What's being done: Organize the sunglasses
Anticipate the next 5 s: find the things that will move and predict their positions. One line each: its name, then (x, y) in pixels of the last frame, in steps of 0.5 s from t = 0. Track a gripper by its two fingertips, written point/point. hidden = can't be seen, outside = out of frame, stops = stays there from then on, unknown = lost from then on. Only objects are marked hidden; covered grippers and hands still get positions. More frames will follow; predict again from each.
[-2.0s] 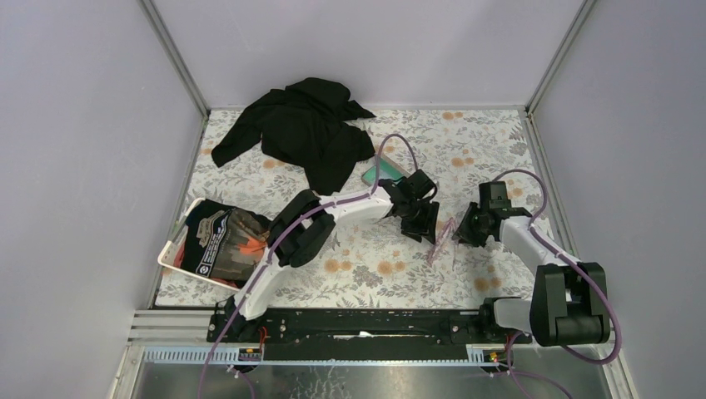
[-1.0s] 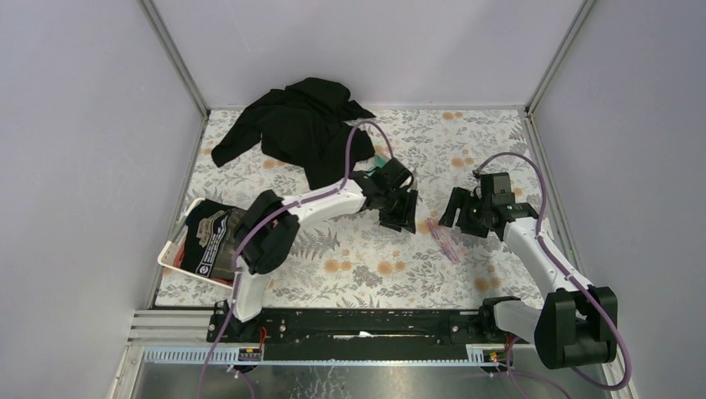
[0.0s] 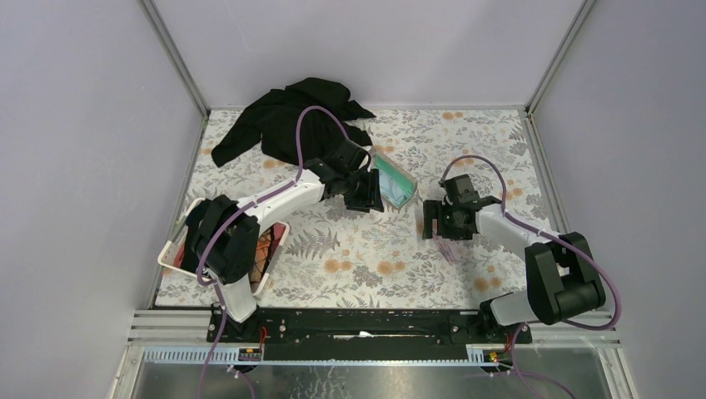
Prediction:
pink sunglasses with purple lenses: (443, 240) (436, 237) (413, 233) (413, 233) (415, 231) (410, 213) (393, 191) (386, 189) stops
robot's left gripper: (370, 210)/(382, 209) (370, 211)/(382, 210) (357, 213)/(369, 212) (355, 211)/(367, 209) (356, 211)/(367, 209) (354, 213)/(366, 212) (334, 214)/(346, 212) (325, 216)/(337, 214) stops
robot's right gripper: (424, 237)/(449, 238) (429, 234)/(436, 235) (404, 230)/(418, 229) (406, 233)/(422, 231) (409, 232)/(418, 232) (408, 221)/(414, 220) (381, 182)/(386, 180) (382, 194)/(386, 191) (383, 196)/(387, 193) (382, 187)/(386, 184) (382, 190)/(386, 187)

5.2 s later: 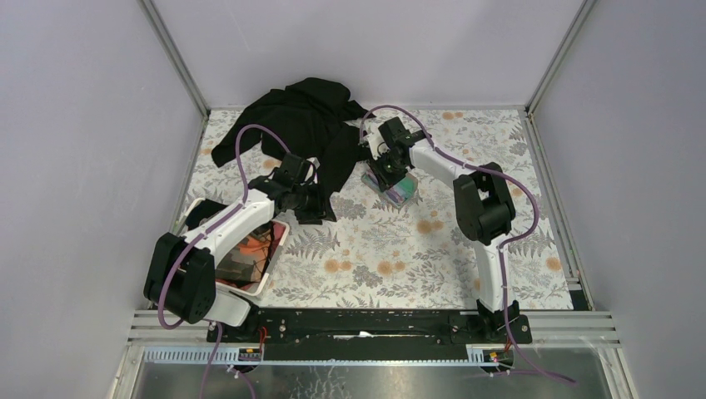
robot's left gripper: (323, 222)/(335, 219) (323, 223)/(335, 221) (323, 224)/(334, 222) (323, 224)/(335, 222) (323, 225)/(335, 222) (323, 225)/(335, 222) (323, 225)/(335, 222) (322, 227)/(334, 224) (326, 228)/(338, 225) (351, 216)/(362, 213) (362, 200)/(371, 197)
robot's right gripper: (382, 190)/(386, 187) (378, 195)/(388, 188) (379, 187)/(390, 179) (378, 193)/(381, 192) (377, 200)/(379, 199) (381, 192)/(382, 191) (384, 188)/(385, 187) (385, 182)/(386, 181) (392, 163)/(401, 159) (401, 153)/(415, 152) (395, 161)/(406, 160)

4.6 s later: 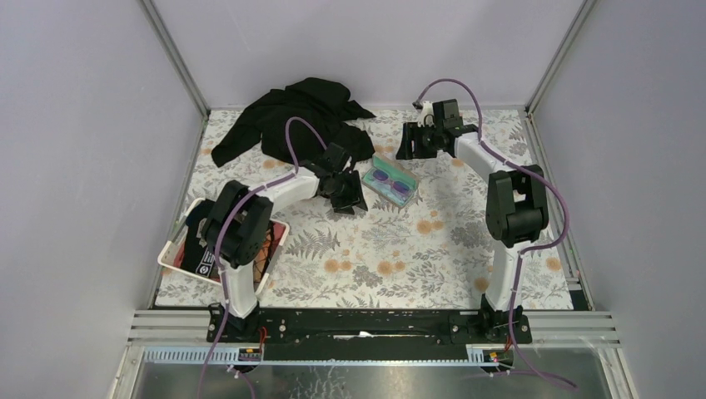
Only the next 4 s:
robot's left gripper: (355, 211)/(366, 208) (364, 197)/(372, 195) (369, 194)/(376, 192) (370, 194)/(376, 192) (370, 194)/(377, 192) (371, 194)/(378, 192) (362, 187)/(371, 184) (315, 202)/(327, 200) (271, 203)/(297, 195)
robot's right gripper: (397, 157)/(411, 156) (396, 162)/(405, 161) (395, 165)/(401, 165) (394, 169)/(398, 169) (391, 173)/(394, 172) (386, 188)/(390, 188) (394, 165)/(412, 162) (432, 186)/(462, 189) (452, 188)/(481, 198)

